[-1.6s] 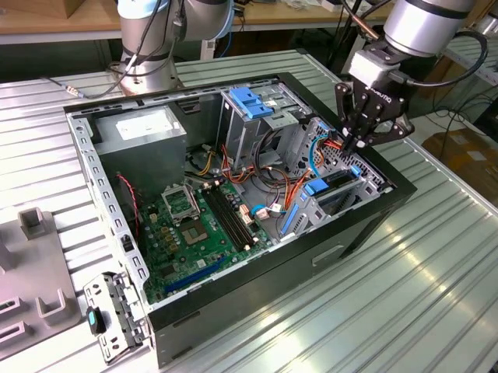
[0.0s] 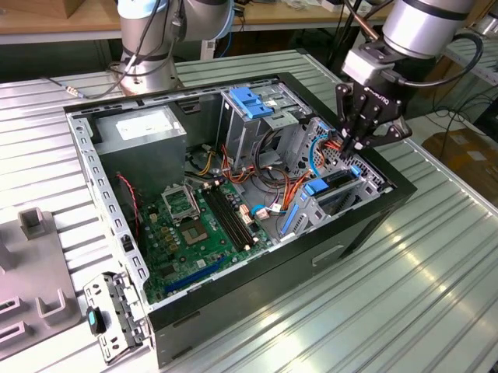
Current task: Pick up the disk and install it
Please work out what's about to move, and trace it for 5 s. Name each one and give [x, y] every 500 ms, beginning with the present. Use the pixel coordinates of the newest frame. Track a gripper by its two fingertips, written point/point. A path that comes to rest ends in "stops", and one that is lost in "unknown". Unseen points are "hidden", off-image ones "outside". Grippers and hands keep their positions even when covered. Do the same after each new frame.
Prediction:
black power connector with coloured wires: [341, 152] [340, 157] [338, 160] [338, 162] [338, 163] [338, 164] [338, 166] stops
gripper: [348, 151]/[351, 154] [348, 155]/[351, 158] [345, 157]/[348, 160] [345, 158]/[348, 161] [343, 159]/[346, 162] [343, 161]/[346, 164] [342, 164]/[345, 167] stops

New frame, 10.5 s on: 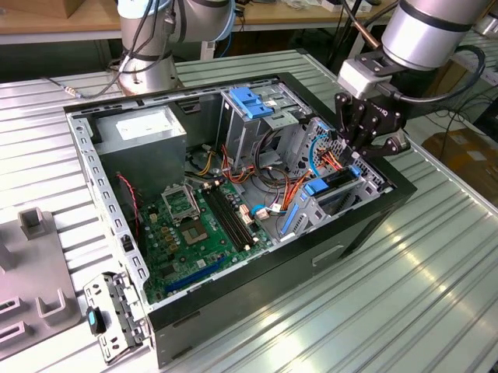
gripper: [348, 159]/[349, 159] [353, 151]/[353, 152] [353, 150]/[353, 150] [353, 150]/[353, 150] [351, 151]/[351, 151] [352, 148]/[352, 149] [353, 146]/[353, 147] [349, 147]/[349, 148] [349, 146]/[349, 147] [346, 144]/[347, 144] [344, 141]/[345, 141]

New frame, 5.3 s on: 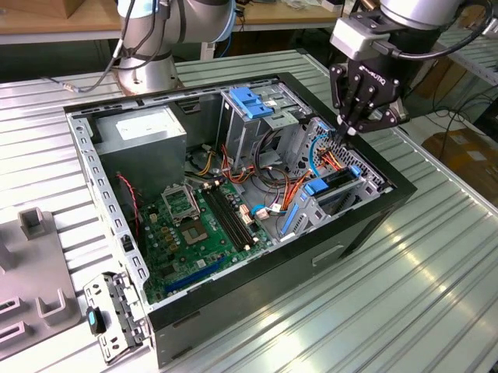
gripper: [343, 139]/[343, 139] [339, 134]/[339, 134] [338, 133]/[338, 133] [336, 130]/[336, 130] [335, 129]/[335, 129] [333, 127]/[336, 130] [330, 127]/[337, 133] [329, 129]/[339, 137] [334, 132]/[344, 139] [336, 136]/[346, 143] [337, 140]/[343, 144]

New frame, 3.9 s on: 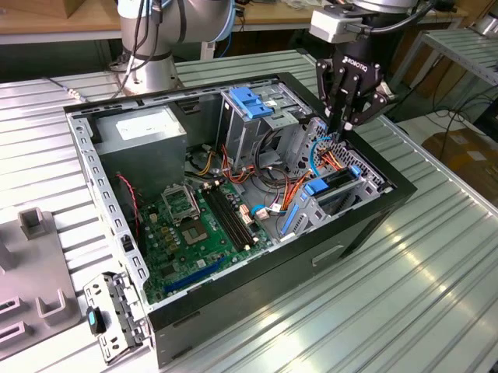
blue SATA cable connector: [335, 138] [336, 141] [336, 143] [337, 146] [337, 148] [341, 150] [341, 152] [339, 154] [334, 155] [329, 156] [329, 156]
gripper: [333, 132]/[343, 139] [336, 136]/[347, 142] [337, 139]/[344, 144] [340, 143]/[340, 143] [340, 144]/[340, 144] [342, 146]/[349, 150] [344, 149]/[347, 150] [342, 151]/[345, 152] [337, 152]/[339, 154] [331, 153]/[334, 155] [331, 153]/[334, 155]

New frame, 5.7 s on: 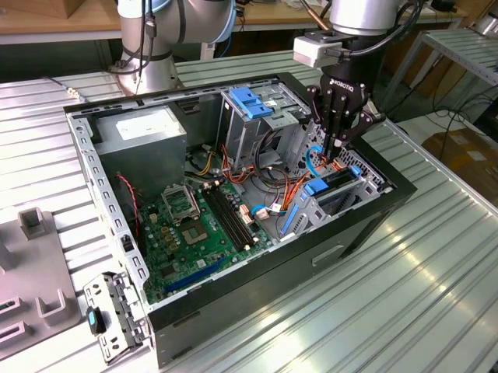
blue SATA cable connector: [329, 156] [329, 156] [329, 156] [329, 156] [329, 157] [330, 158] [330, 160] [330, 162] [331, 164] stops
gripper: [331, 153]/[334, 155] [331, 153]/[333, 155] [330, 153]/[333, 155] [330, 153]/[333, 155] [330, 153]/[332, 155] [330, 154]/[332, 156] [331, 156]/[334, 158] [333, 159]/[336, 162] [334, 162]/[337, 164] stops

